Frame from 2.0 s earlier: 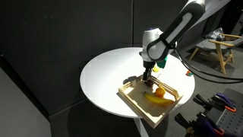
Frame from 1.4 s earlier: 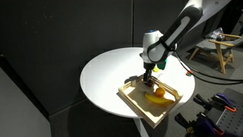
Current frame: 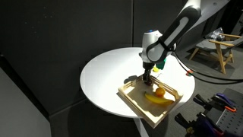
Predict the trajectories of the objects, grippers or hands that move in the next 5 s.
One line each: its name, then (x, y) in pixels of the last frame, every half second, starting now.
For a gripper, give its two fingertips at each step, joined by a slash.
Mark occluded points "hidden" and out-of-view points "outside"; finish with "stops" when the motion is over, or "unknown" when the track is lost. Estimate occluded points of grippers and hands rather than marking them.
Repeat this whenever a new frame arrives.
dark red plum: (149, 82) (147, 79) (148, 73) (152, 68) (156, 63) (160, 61) (161, 62) stops
gripper: (148, 79)/(146, 82) (147, 76)/(145, 79) (149, 71)/(146, 74) (153, 64)/(149, 67) (158, 60)/(153, 62) (162, 59)/(157, 61) (163, 60)/(158, 61) stops

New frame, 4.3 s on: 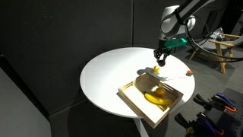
dark red plum: (162, 63) (161, 64) (161, 63) (163, 61) (166, 60) (166, 62) (167, 65) (167, 66) (165, 68) (161, 64) (158, 58)
gripper: (164, 61)/(158, 62) (163, 61)/(158, 63) (163, 61)/(158, 62) (166, 59)/(161, 60) (169, 59)/(163, 60) (170, 61)/(164, 62) (169, 63)/(164, 64) (169, 64)/(164, 65) (169, 64)/(163, 65) (171, 63)/(161, 65) (170, 62)/(161, 63)

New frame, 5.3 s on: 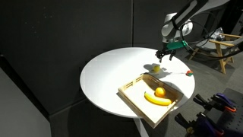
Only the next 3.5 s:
dark red plum: (158, 54) (152, 49) (144, 47) hidden hidden hidden hidden hidden
gripper: (170, 60)/(161, 62) (172, 58)/(163, 60) (174, 57)/(165, 59) (177, 55)/(169, 58) (179, 52)/(170, 54) (179, 48)/(171, 51) stops

